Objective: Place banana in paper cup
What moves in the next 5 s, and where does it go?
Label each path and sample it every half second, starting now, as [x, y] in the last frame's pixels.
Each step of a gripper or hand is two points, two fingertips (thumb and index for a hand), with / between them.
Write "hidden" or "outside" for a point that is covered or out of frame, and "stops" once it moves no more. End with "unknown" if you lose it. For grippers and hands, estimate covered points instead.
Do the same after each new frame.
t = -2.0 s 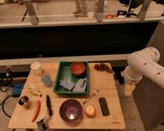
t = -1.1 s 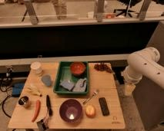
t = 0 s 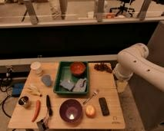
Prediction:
human hand on the left: outside [43, 9]/[41, 12] [33, 11]/[31, 14] [27, 13]/[25, 17] [25, 17]/[20, 21] [22, 21]/[14, 23] [20, 21]/[10, 24] outside outside outside outside
human hand on the right: outside outside outside [70, 15]/[81, 18] [71, 19]/[82, 20] [69, 19]/[81, 20] stops
robot's right gripper: [119, 91]/[113, 73] [113, 89]/[106, 71] [108, 88]/[99, 70] [103, 86]/[93, 68] [96, 84]/[86, 67] [91, 82]/[80, 66] [88, 81]/[76, 65] [85, 79]/[72, 65] [81, 78]/[68, 64] [78, 76]/[64, 63] [75, 75]/[60, 64]

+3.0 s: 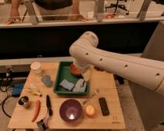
robot's right gripper: [88, 81]/[76, 65] [85, 79]/[72, 65] [81, 78]/[68, 64] [78, 76]/[64, 63] [75, 75]/[60, 64] [79, 75]/[63, 63] [75, 73]/[59, 63] [72, 73]/[56, 63] [71, 72]/[54, 63] [70, 72]/[52, 64] [68, 72]/[50, 65]

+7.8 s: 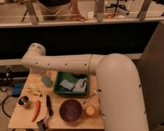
green plastic tray: [72, 78] [72, 78] [72, 78] [72, 78] [72, 78] [70, 79] [67, 79] [66, 79] stops
red bowl: [78, 69] hidden hidden hidden [77, 69] [77, 70] [75, 71] hidden hidden hidden [74, 71]
blue sponge: [67, 85] [67, 85] [67, 85] [67, 85] [67, 85] [64, 85] [62, 85] [60, 85] stops
gray cloth: [80, 86] [80, 86] [80, 86] [80, 86] [80, 86] [77, 87] [73, 88] [72, 88] stops
human hand on the left: outside outside outside outside outside outside outside [29, 10]/[28, 14] [28, 11]/[27, 15] [24, 16]/[20, 20] [22, 19]/[16, 22]
human hand on the right: [70, 19]/[82, 21] [64, 14]/[68, 18] [67, 13]/[69, 16] [68, 12]/[70, 15] [70, 11]/[71, 14] [71, 11]/[73, 14] stops
robot's right gripper: [50, 77]/[31, 74] [48, 79]/[29, 77] [51, 81]/[32, 80] [53, 85]/[35, 85] [53, 88]/[35, 88] [50, 87]/[32, 89] [46, 88]/[28, 89] [46, 88]/[27, 90] [46, 81]/[27, 84] [46, 82]/[27, 85] [42, 85]/[24, 89]

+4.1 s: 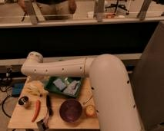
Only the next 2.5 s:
human hand on the left: [28, 11]/[26, 15] [23, 17]/[18, 21] [22, 20]/[16, 22] [23, 20]/[18, 22] stops
robot's right gripper: [47, 80]/[28, 83] [45, 83]/[26, 86] [42, 85]/[23, 89] [42, 88]/[24, 93] [43, 90]/[26, 95] [43, 91]/[28, 95]

